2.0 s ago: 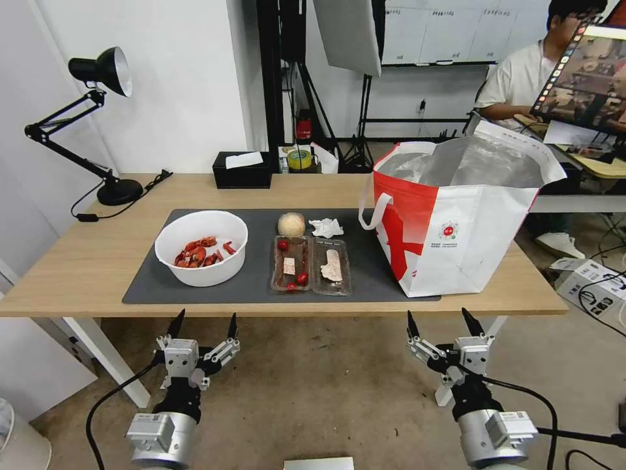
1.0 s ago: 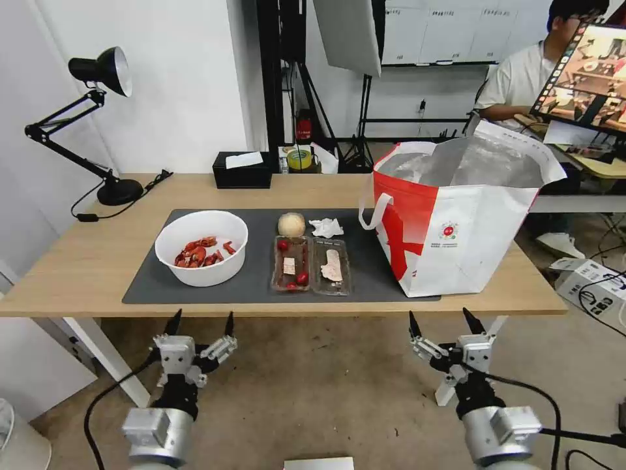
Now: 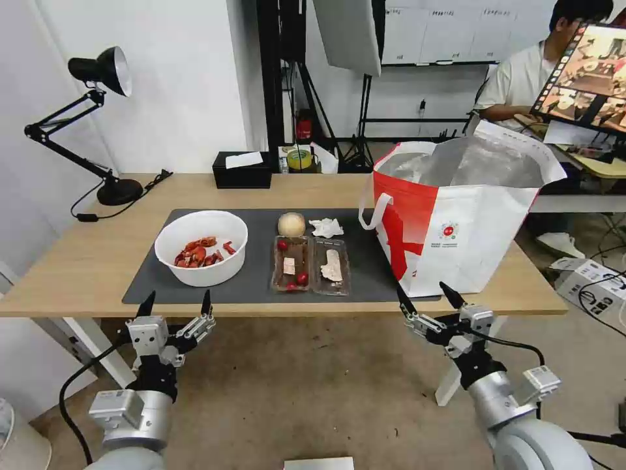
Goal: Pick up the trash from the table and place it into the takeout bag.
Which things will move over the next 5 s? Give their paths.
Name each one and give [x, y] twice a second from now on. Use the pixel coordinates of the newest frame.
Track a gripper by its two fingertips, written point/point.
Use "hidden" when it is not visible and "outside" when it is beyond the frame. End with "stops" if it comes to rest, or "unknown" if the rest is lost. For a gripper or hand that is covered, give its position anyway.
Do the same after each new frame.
robot's left gripper: [153, 295]/[209, 292] [153, 291]/[210, 290] [145, 297]/[202, 296] [139, 311]/[195, 309] [135, 317]/[191, 314] [133, 319]/[190, 315] [133, 320]/[189, 316] stops
robot's right gripper: [441, 286]/[398, 291] [413, 285]/[400, 262] [378, 286]/[379, 253] [349, 297]/[349, 264] [331, 296]/[330, 262] [324, 299]/[322, 264] stops

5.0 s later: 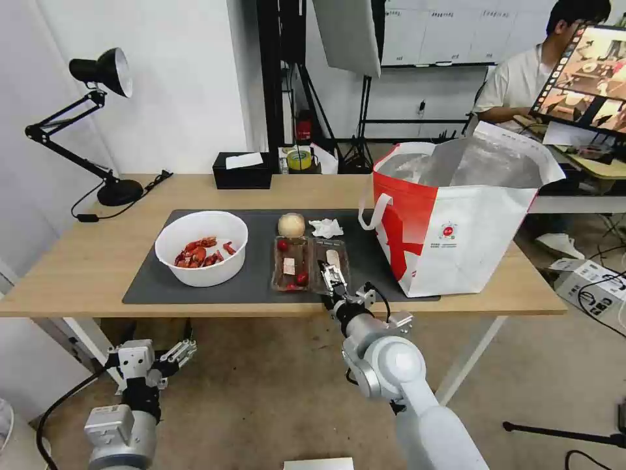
clear plastic clamshell box: [310, 265] [311, 264] [310, 260] [307, 259] [296, 256] [291, 260] stops
robot's left gripper: [134, 325]/[190, 320] [133, 326]/[190, 320] [132, 326]/[189, 321] [132, 325]/[188, 320] [131, 327]/[187, 321] [126, 327]/[183, 320] [129, 320]/[186, 314] [135, 314]/[190, 308] [135, 313]/[190, 307] [135, 314]/[190, 307] [147, 313]/[199, 307]
robot's right gripper: [323, 298]/[319, 264] [327, 295]/[322, 260] [331, 281]/[327, 246] [338, 264]/[333, 229] [311, 260]/[302, 225] [280, 266]/[264, 233] [308, 219]/[284, 210] [296, 216]/[288, 220] [284, 234]/[284, 234] [286, 239]/[285, 239] [291, 243]/[290, 243]

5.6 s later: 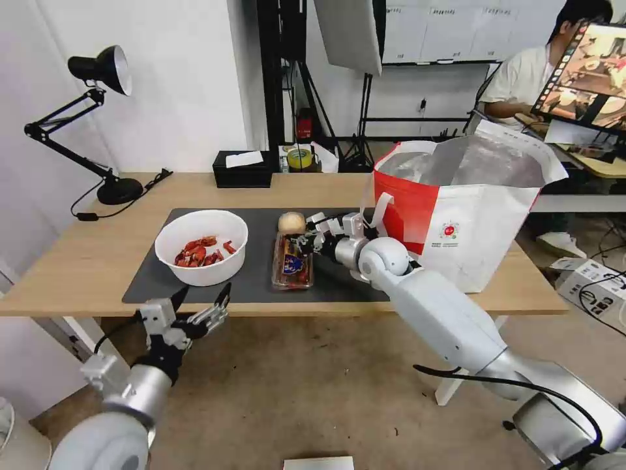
robot's left gripper: [187, 288]/[230, 285] [237, 275]/[265, 265] [248, 270]/[273, 256] [254, 273]/[279, 259] [255, 271]/[281, 257] [257, 269]/[284, 256] [261, 275]/[289, 262] [266, 279]/[293, 265] [272, 278]/[298, 262] [278, 274]/[299, 260] [285, 269]/[292, 264]

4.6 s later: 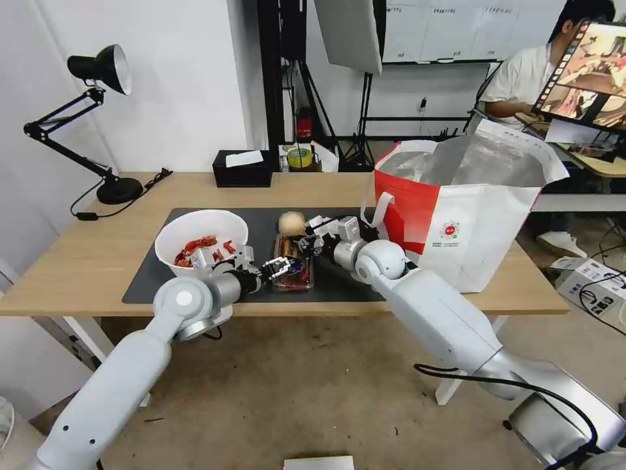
clear plastic clamshell box: [293, 262] [295, 262] [296, 262] [296, 256] [296, 246] [296, 231] [299, 194] [338, 127] [390, 99] [439, 104] [432, 163]
robot's left gripper: [280, 273]/[299, 260] [285, 268]/[290, 265] [287, 269]/[287, 269] [285, 261]/[285, 261] [285, 251]/[285, 251] [283, 234]/[283, 234] [287, 197]/[287, 196] [323, 130]/[323, 130] [388, 86]/[388, 86] [428, 118]/[428, 118] [425, 134]/[436, 134]
robot's right gripper: [291, 239]/[291, 239] [290, 238]/[290, 239] [291, 236]/[291, 236] [302, 205]/[296, 207] [344, 230]/[319, 239] [388, 260]/[351, 273] [422, 288]/[380, 298] [438, 311]/[394, 318] [434, 324]/[390, 332] stops

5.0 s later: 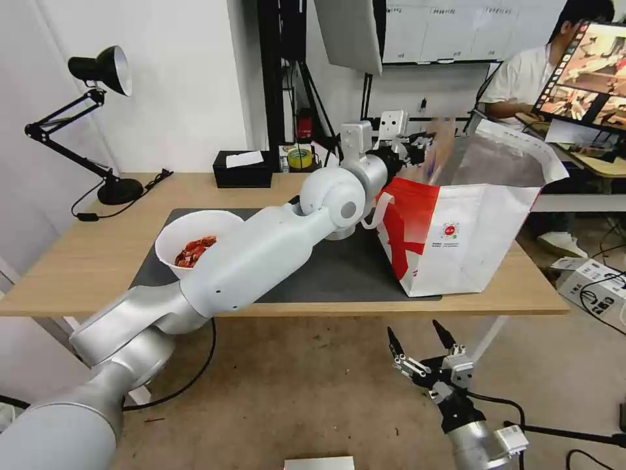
robot's left gripper: [425, 134]/[436, 134] [394, 135]/[430, 134] [298, 172]/[338, 178] [227, 198]/[268, 207] [188, 243]/[232, 254] [154, 298]/[201, 305] [155, 312]/[202, 317] [154, 311]/[201, 316] [153, 313]/[200, 318] [144, 319]/[192, 322] [144, 314]/[192, 317]
robot's right gripper: [434, 323]/[390, 331] [433, 322]/[389, 329] [428, 317]/[383, 325] [417, 316]/[373, 327] [426, 319]/[380, 326] [425, 323]/[380, 332] [428, 323]/[383, 333] [412, 308]/[368, 321] [376, 260]/[334, 278] [346, 232]/[307, 237] [343, 215]/[305, 213]

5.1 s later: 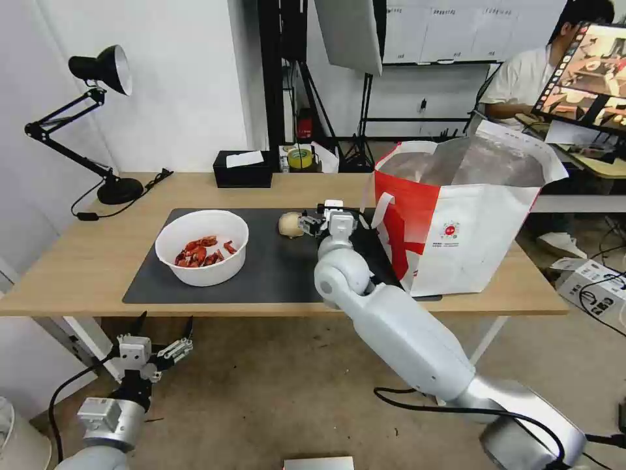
robot's left gripper: [144, 315]/[192, 319] [150, 320]/[197, 323] [149, 314]/[197, 316] [152, 316]/[199, 319] [155, 316]/[202, 318] [157, 315]/[204, 318] stops
robot's right gripper: [345, 215]/[307, 212] [357, 219]/[322, 217] [355, 222]/[321, 222] [357, 218]/[324, 223] [348, 219]/[317, 226] [343, 218]/[311, 225] [341, 223]/[310, 230] [340, 225]/[313, 230] [330, 225]/[320, 227] [327, 225]/[327, 225] [335, 218]/[335, 218]

